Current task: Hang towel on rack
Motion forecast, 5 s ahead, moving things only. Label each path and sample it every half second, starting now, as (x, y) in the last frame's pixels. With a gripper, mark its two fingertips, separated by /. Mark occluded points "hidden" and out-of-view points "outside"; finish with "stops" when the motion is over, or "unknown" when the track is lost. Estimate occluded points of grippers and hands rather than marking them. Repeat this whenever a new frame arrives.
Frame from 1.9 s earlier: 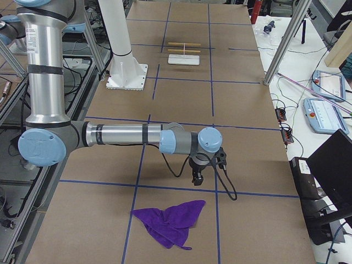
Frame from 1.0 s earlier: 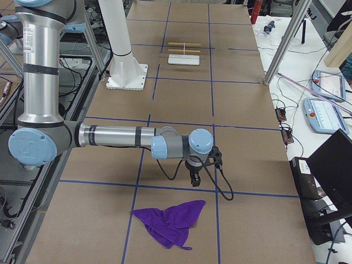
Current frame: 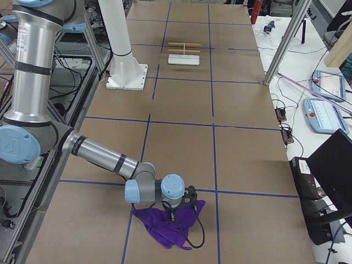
purple towel: (171, 222) (171, 222) (171, 222) (180, 200) (191, 173) (189, 102) (186, 61) (182, 53) (183, 50) stops
robot's left gripper: outside/(199, 1) outside/(199, 1) outside/(198, 1) outside/(198, 1) outside (202, 10)/(205, 10) (199, 24)/(201, 22) (195, 37)/(198, 36) (187, 45)/(194, 44) (184, 49)/(191, 48) (184, 52)/(187, 52)
robot's right gripper: (170, 200)/(173, 216) (165, 206)/(166, 220) (165, 212)/(165, 213) (182, 180)/(182, 180) (194, 116)/(194, 116) (193, 62)/(193, 62) (183, 42)/(183, 42) (180, 35)/(180, 35) (181, 33)/(181, 33) stops

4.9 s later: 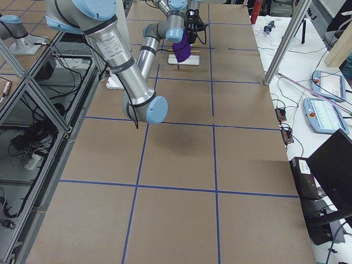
purple towel: (181, 48) (185, 52) (189, 54) hidden hidden hidden hidden (178, 55) stops
robot's left gripper: (184, 52)/(187, 52) (188, 49)/(188, 49) (186, 43)/(186, 43) (184, 37)/(184, 37) (186, 32)/(186, 32) (188, 34)/(189, 33) (188, 30)/(191, 30) (195, 17)/(193, 19) (197, 1)/(193, 5) outside/(190, 2) outside/(189, 1)
robot's right gripper: (180, 31)/(180, 31) (180, 32)/(180, 32) (182, 36)/(181, 49) (186, 46)/(184, 60) (188, 48)/(185, 62) (190, 53)/(187, 67) (197, 70)/(194, 83) (200, 107)/(200, 120) (196, 147)/(199, 163) (186, 159)/(189, 176) (184, 158)/(187, 176)

